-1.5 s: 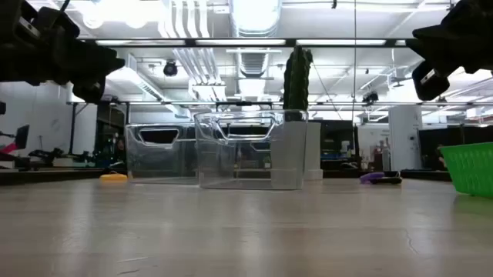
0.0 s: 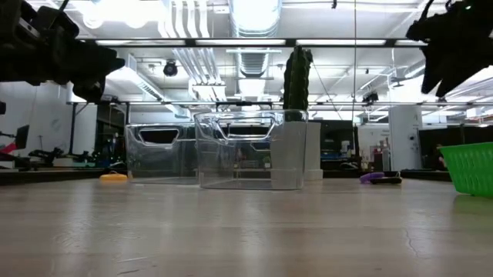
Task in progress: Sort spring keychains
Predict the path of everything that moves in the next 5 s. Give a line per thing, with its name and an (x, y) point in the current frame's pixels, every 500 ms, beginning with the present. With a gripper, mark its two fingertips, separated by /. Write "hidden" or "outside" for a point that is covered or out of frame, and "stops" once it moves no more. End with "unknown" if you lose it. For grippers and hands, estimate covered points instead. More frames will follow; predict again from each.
orange spring keychain: hidden hidden hidden (401, 178) (407, 178) (401, 151) (390, 115) hidden hidden (336, 28) (288, 53)
robot's left gripper: (121, 70)/(115, 63) (121, 70)/(115, 63) (121, 70)/(115, 63) (121, 70)/(115, 63) (121, 70)/(115, 63) (121, 70)/(115, 63) (121, 71)/(115, 63) (121, 71)/(116, 62) (121, 71)/(116, 62) (122, 62)/(116, 52) (122, 62)/(116, 53)
robot's right gripper: (424, 94)/(438, 97) (398, 129)/(416, 131) (391, 167)/(409, 168) (397, 184)/(415, 182) (407, 184)/(413, 183) (410, 149)/(411, 149) (379, 55)/(379, 55) outside outside (332, 31)/(332, 32) (287, 51)/(287, 52)

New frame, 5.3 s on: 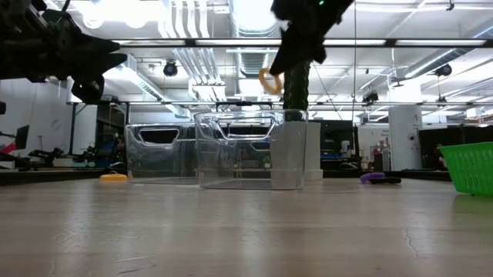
orange spring keychain: (270, 81) (269, 118) (268, 137) (254, 164) (245, 180) stops
robot's left gripper: (124, 64)/(120, 55) (124, 64)/(120, 53) (124, 65)/(120, 53) (130, 80)/(130, 72) (118, 68)/(121, 62) (124, 55)/(130, 54) (131, 75)/(136, 76) (126, 121)/(131, 122) (110, 145)/(116, 146) (113, 157)/(120, 158) (114, 166)/(121, 166)
robot's right gripper: (271, 77)/(271, 77) (262, 115)/(262, 115) (268, 132)/(268, 133) (265, 127)/(266, 129) (258, 67)/(261, 73) (278, 1)/(280, 12) outside outside outside outside outside

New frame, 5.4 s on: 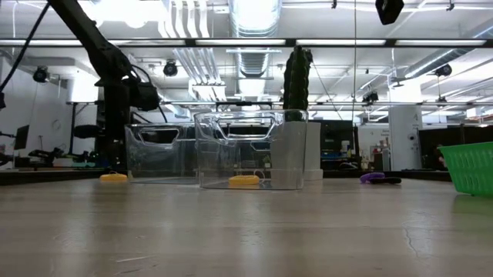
orange spring keychain: (113, 177) (113, 177) (113, 177) (113, 177) (113, 177) (113, 177) (113, 177) (113, 177) (115, 163) (119, 144) (150, 92)
robot's left gripper: (113, 167)/(121, 168) (112, 168)/(118, 169) (109, 165)/(113, 166) (106, 163)/(110, 166) (111, 166)/(115, 169) (112, 166)/(115, 169) (108, 168)/(112, 171) (101, 175)/(106, 178) (106, 176)/(106, 176) (112, 146)/(112, 146) (153, 77)/(153, 77)

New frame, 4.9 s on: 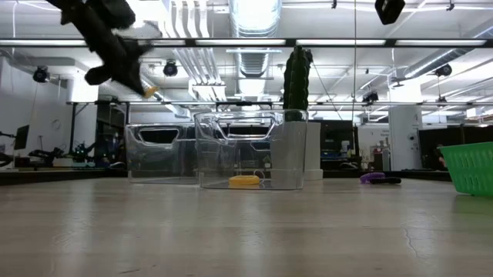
orange spring keychain: (150, 92) hidden hidden (216, 25) (247, 19) (271, 4) (269, 6) (271, 6) (276, 14) (279, 27) (271, 60)
robot's left gripper: (146, 89)/(146, 89) outside outside (214, 34)/(214, 34) (248, 15)/(248, 15) (263, 8)/(263, 8) (259, 10)/(259, 10) (259, 9)/(260, 9) (257, 12)/(261, 9) (208, 44)/(214, 46) (136, 68)/(142, 73)
robot's right gripper: outside outside outside outside outside outside/(281, 6) outside/(273, 6) (271, 1)/(271, 2) (271, 1)/(271, 2) (284, 30)/(285, 30) (264, 82)/(264, 83)

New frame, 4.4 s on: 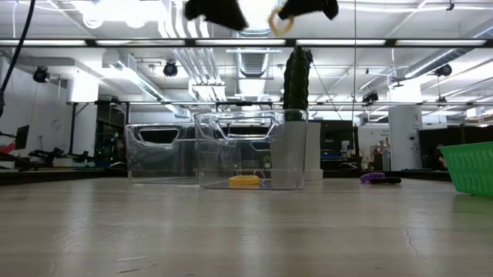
orange spring keychain: (280, 21) (272, 53) (264, 85) (257, 118) (251, 157) (248, 176) stops
robot's left gripper: (233, 33)/(238, 31) (143, 63)/(149, 68) (100, 98)/(107, 101) (99, 124)/(107, 123) (71, 139)/(78, 134) (61, 141)/(67, 136) (56, 142)/(63, 137) (70, 133)/(77, 127) (77, 127)/(84, 120) stops
robot's right gripper: (281, 19)/(282, 20) (268, 72)/(268, 73) (256, 106)/(256, 107) (251, 112)/(252, 113) (250, 128)/(250, 129) (284, 119)/(284, 120) (347, 114)/(347, 114) (354, 143)/(359, 145) (363, 173)/(369, 173) (364, 185)/(370, 184) (368, 183)/(369, 183)

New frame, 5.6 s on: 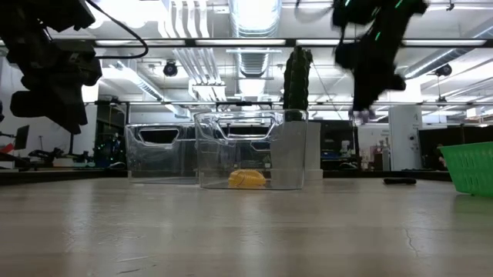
purple spring keychain: (361, 115) hidden hidden hidden (336, 19) (343, 38) (462, 60) hidden hidden hidden hidden
robot's right gripper: (356, 108)/(357, 108) outside outside outside (323, 17)/(322, 18) (362, 47)/(361, 47) (491, 52)/(490, 54) outside outside outside outside

